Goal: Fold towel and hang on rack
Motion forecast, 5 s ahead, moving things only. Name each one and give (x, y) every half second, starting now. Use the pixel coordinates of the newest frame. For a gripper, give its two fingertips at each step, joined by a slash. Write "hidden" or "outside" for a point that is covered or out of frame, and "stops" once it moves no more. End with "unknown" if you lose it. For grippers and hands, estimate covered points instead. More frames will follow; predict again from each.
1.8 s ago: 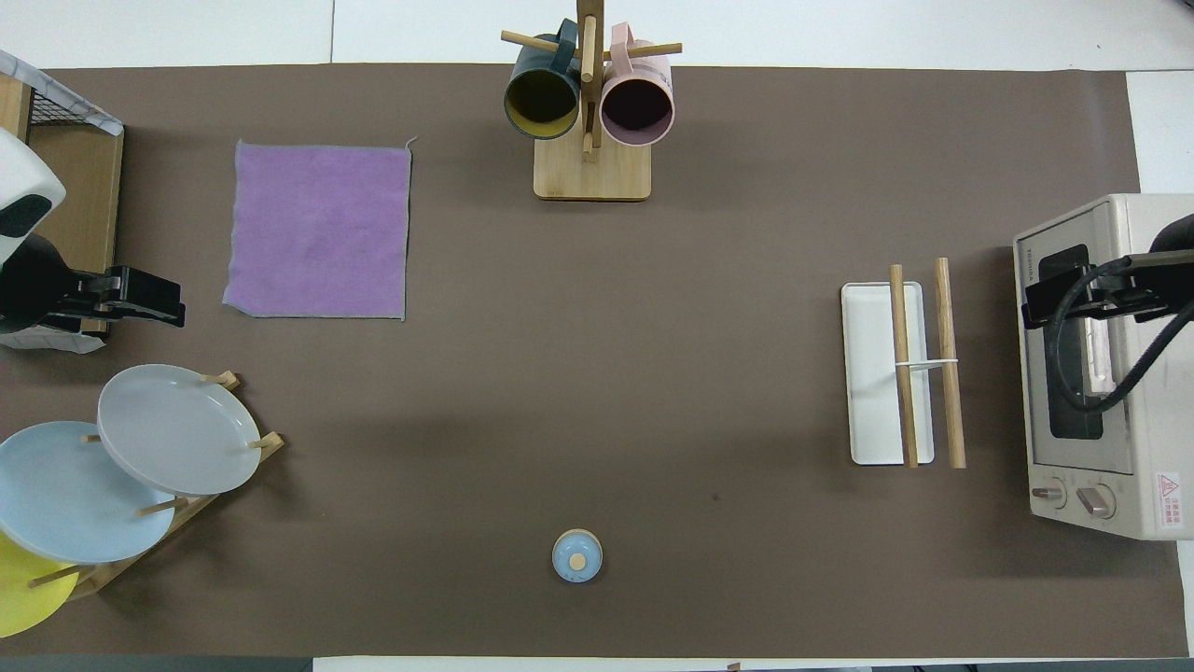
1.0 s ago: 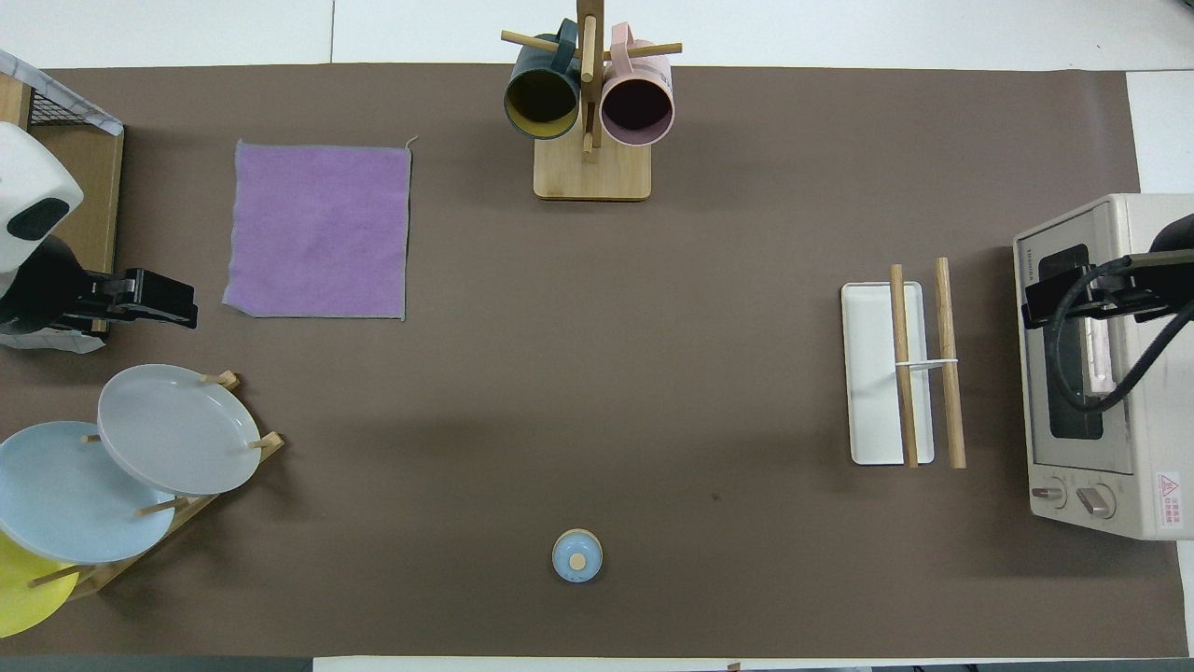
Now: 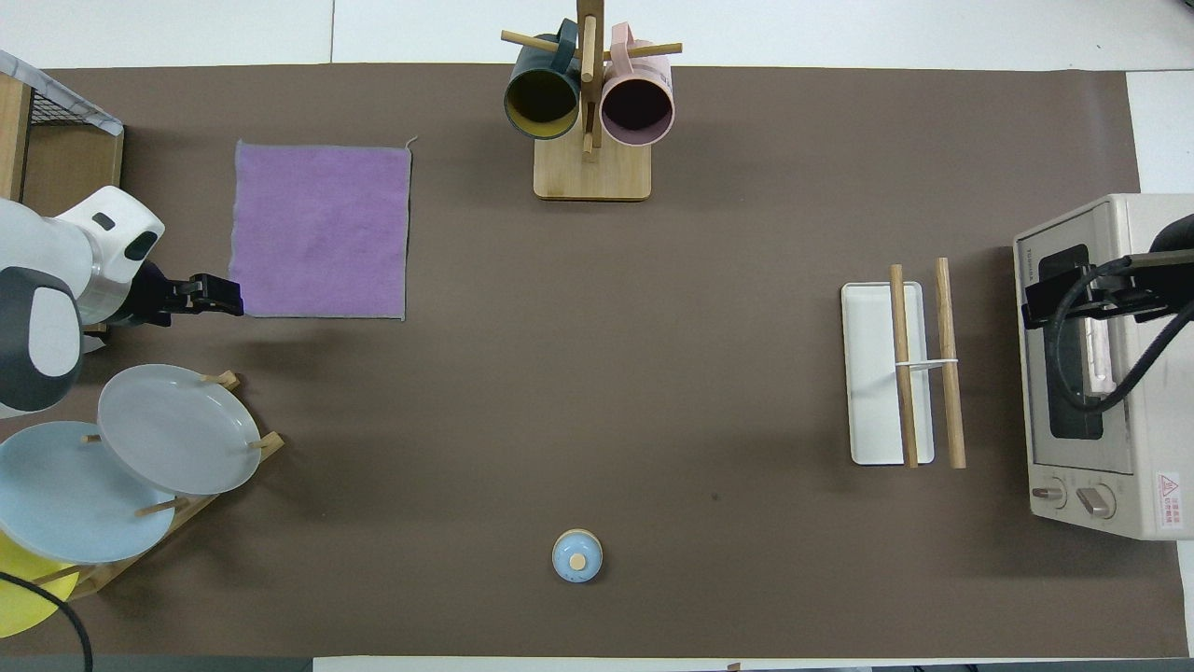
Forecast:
purple and grey towel: (321, 230) (321, 230) (321, 230) (321, 230) (321, 230) (321, 230) (322, 230) (340, 232) (379, 239) (387, 245) (388, 246)
robot's left gripper: (234, 306)/(166, 316) (269, 298)/(213, 311) (263, 292)/(215, 305) (259, 289)/(220, 304) (252, 289)/(225, 300) (246, 290)/(235, 295) (242, 292)/(241, 292) (277, 272)/(276, 272) (427, 316)/(426, 316) (422, 310)/(414, 308) (419, 287)/(357, 283)

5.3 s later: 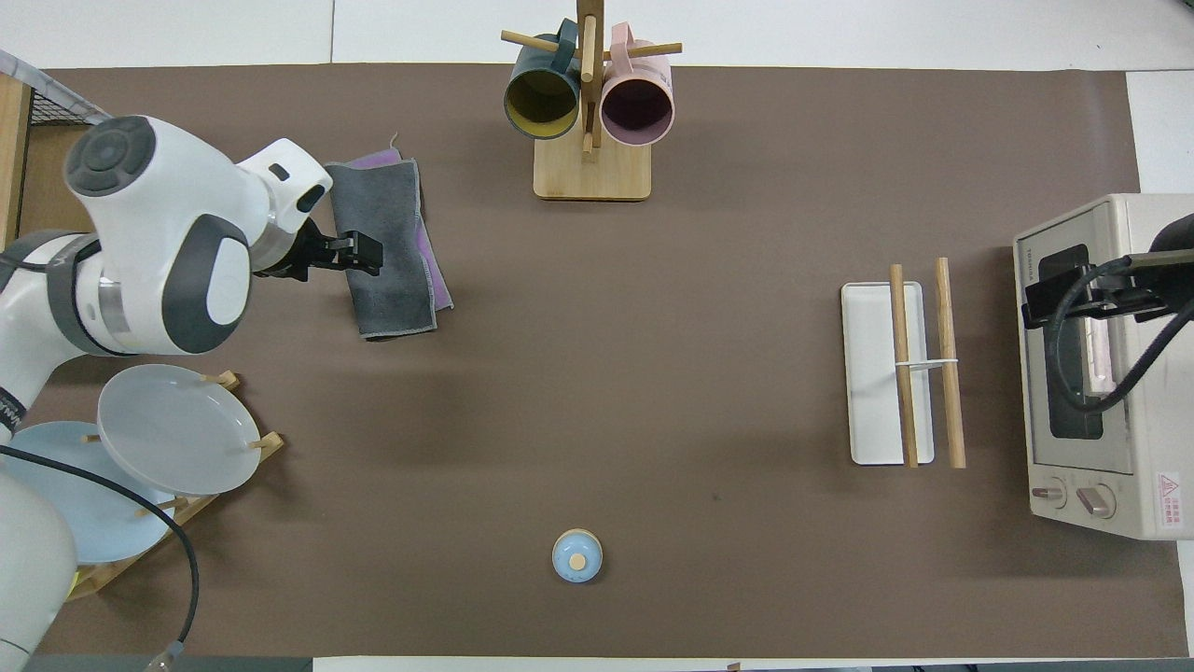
purple and grey towel: (388, 246) (388, 246) (388, 246) (388, 246) (388, 246) (388, 246) (388, 246) (385, 243) (378, 267) (416, 266) (459, 275)
robot's left gripper: (372, 266)/(307, 272) (360, 270)/(305, 283) (373, 273)/(322, 290) (382, 270)/(337, 287) (383, 275)/(349, 287) (380, 277)/(354, 287) (370, 286)/(367, 287) (366, 270)/(363, 272) (363, 248)/(361, 251) (398, 238)/(397, 243) (439, 236)/(440, 242)

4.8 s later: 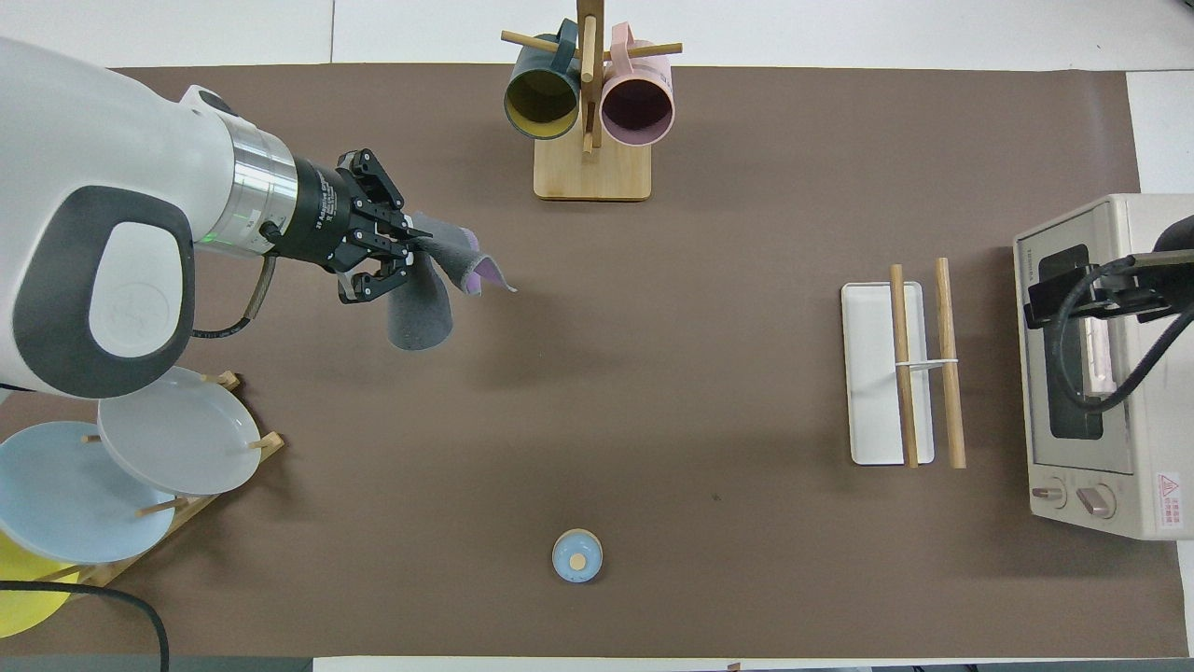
purple and grey towel: (435, 276) (495, 274) (563, 273) (614, 302) (632, 312) (632, 312) (632, 312) (632, 313) (685, 278) (739, 285) (837, 317)
robot's left gripper: (422, 240)/(423, 246) (473, 224)/(475, 229) (540, 233)/(543, 237) (595, 264)/(599, 268) (618, 278)/(622, 283) (618, 277)/(621, 282) (617, 277)/(621, 282) (617, 277)/(621, 282) (617, 277)/(629, 297) (590, 249)/(640, 336) (484, 208)/(521, 298)
robot's right gripper: (1140, 310)/(1036, 316) (1157, 312)/(1052, 315) (965, 287)/(874, 278) (842, 306)/(791, 227) (758, 314)/(739, 215) (705, 331)/(691, 234) (667, 343)/(653, 250) (656, 281)/(654, 258) (691, 240)/(691, 238) (761, 248)/(761, 246) (847, 300)/(847, 299)

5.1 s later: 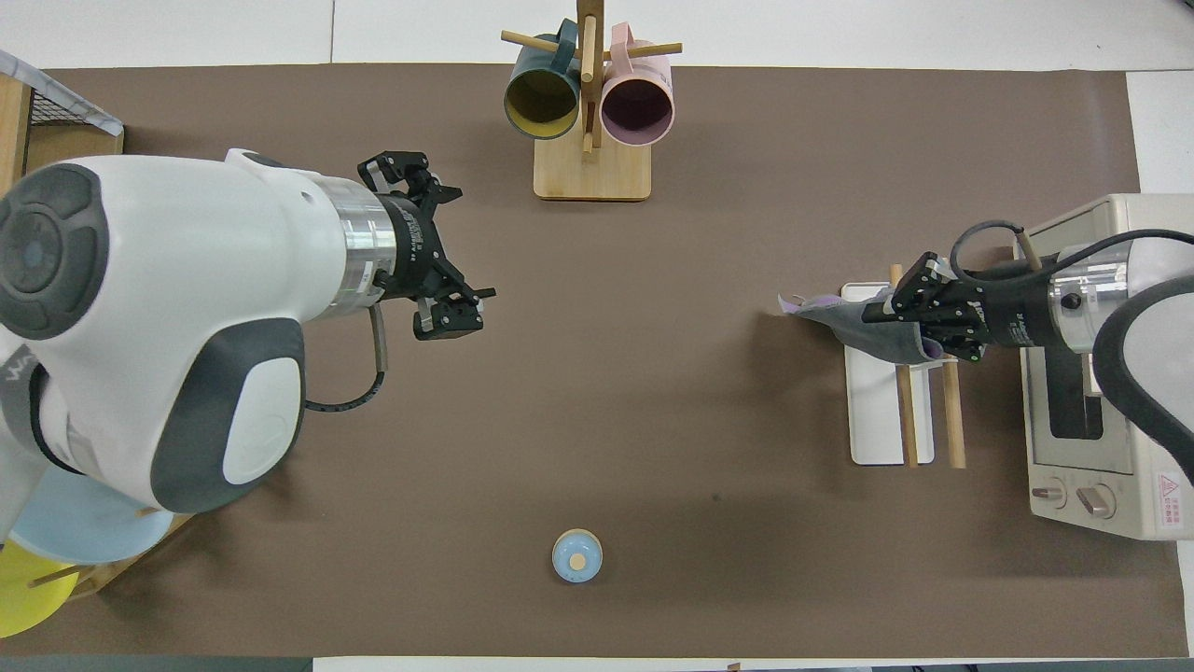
purple and grey towel: (866, 327) (906, 355) (928, 360) (937, 362) (944, 364) (945, 365) (928, 365) (912, 364) stops
robot's left gripper: (449, 197)/(481, 287) (342, 172)/(348, 265) (255, 192)/(219, 270) (191, 243)/(113, 283) (165, 291)/(71, 304) (152, 290)/(55, 299) stops
robot's right gripper: (868, 318)/(867, 317) (956, 345)/(955, 345) (1003, 355)/(1001, 355) (1019, 361)/(1018, 361) (1028, 365)/(1027, 365) (1033, 367)/(1031, 367) (1062, 357)/(1008, 364) (1093, 316)/(1011, 336) (1131, 297)/(1032, 311) (1146, 290)/(1046, 302) (1145, 285)/(1044, 297)

